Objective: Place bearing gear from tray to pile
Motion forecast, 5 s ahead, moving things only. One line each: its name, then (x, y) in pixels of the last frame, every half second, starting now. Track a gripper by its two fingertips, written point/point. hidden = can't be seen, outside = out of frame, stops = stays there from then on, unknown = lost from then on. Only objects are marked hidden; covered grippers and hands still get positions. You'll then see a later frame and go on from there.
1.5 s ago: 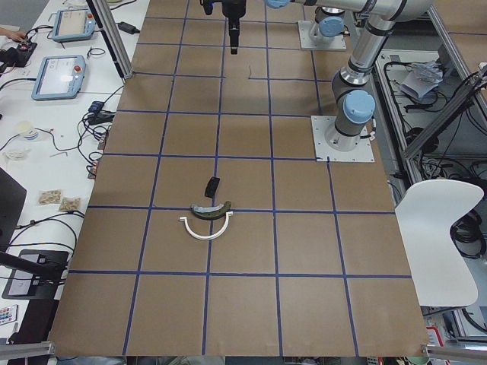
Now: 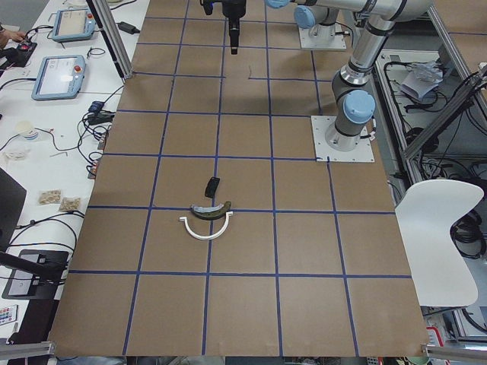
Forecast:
robot's right gripper: outside outside outside outside outside outside outside outside outside (223, 20)/(223, 17) (224, 58)/(225, 55)

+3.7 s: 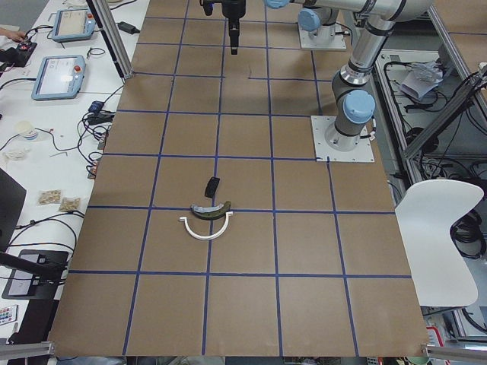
small black bearing gear: hidden hidden hidden (222, 57) (223, 65) (223, 72) (223, 76) stops
robot's left gripper: (234, 55)/(234, 40) (235, 55)/(234, 40) (235, 55)/(234, 40) (235, 55)/(234, 40) (235, 55)/(235, 40) (233, 61)/(233, 46) (222, 66)/(221, 51) (225, 75)/(224, 63) (223, 82)/(222, 70) (225, 82)/(224, 74) (222, 79)/(222, 76)
robot's right gripper: outside outside (223, 38)/(223, 35) (225, 68)/(226, 65) (225, 74)/(226, 70) (218, 46)/(218, 36) (219, 1)/outside outside outside outside outside

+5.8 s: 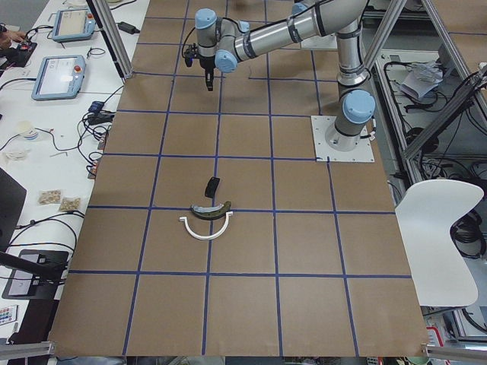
small black bearing gear: (210, 90) (218, 122) (226, 154) (232, 179) stops
robot's left gripper: (211, 110)/(211, 106) (224, 158)/(225, 153) (233, 177)/(233, 171) (230, 177)/(230, 163) (217, 149)/(216, 132) (210, 109)/(207, 93) (212, 95)/(208, 78) (215, 88)/(211, 70) (217, 87)/(213, 70) (221, 86)/(217, 70) (227, 79)/(224, 65)
robot's right gripper: outside outside outside outside outside outside (234, 28)/(234, 25) (228, 63)/(227, 60) (225, 76)/(224, 74) (224, 74)/(221, 67) (219, 41)/(216, 32)

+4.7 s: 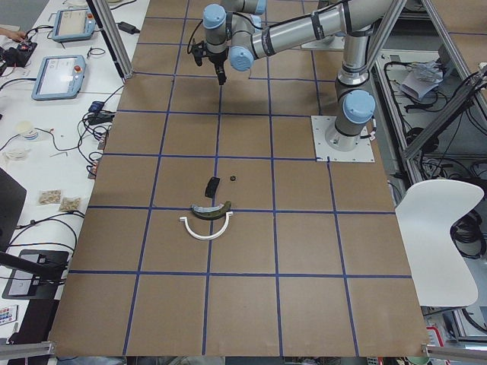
small black bearing gear: hidden hidden (224, 79) (224, 79) (224, 79) (224, 79) (224, 79) (223, 96) (220, 122) (223, 141) (227, 158)
robot's left gripper: (222, 85)/(218, 69) (228, 78)/(225, 65) (227, 78)/(226, 66) (228, 81)/(228, 71) (226, 83)/(225, 73) (225, 83)/(225, 75) (226, 81)/(225, 78) (220, 80)/(220, 77) (218, 116)/(218, 112) (228, 163)/(228, 158) (229, 171)/(229, 167)
robot's right gripper: (222, 66)/(218, 58) (218, 26)/(216, 17) outside outside outside outside stops

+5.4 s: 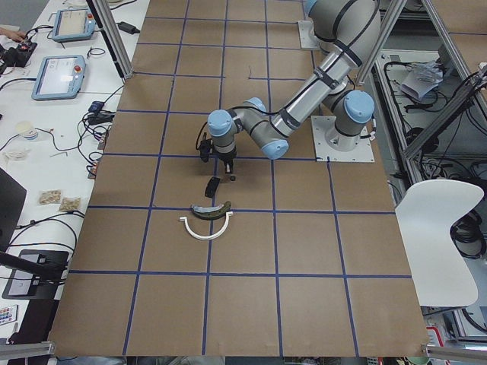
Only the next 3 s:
robot's left gripper: (231, 171)/(231, 167) (232, 172)/(231, 167) (232, 176)/(232, 166) (220, 151)/(220, 135) (218, 76)/(218, 62) (227, 60)/(227, 44) (223, 61)/(222, 44)

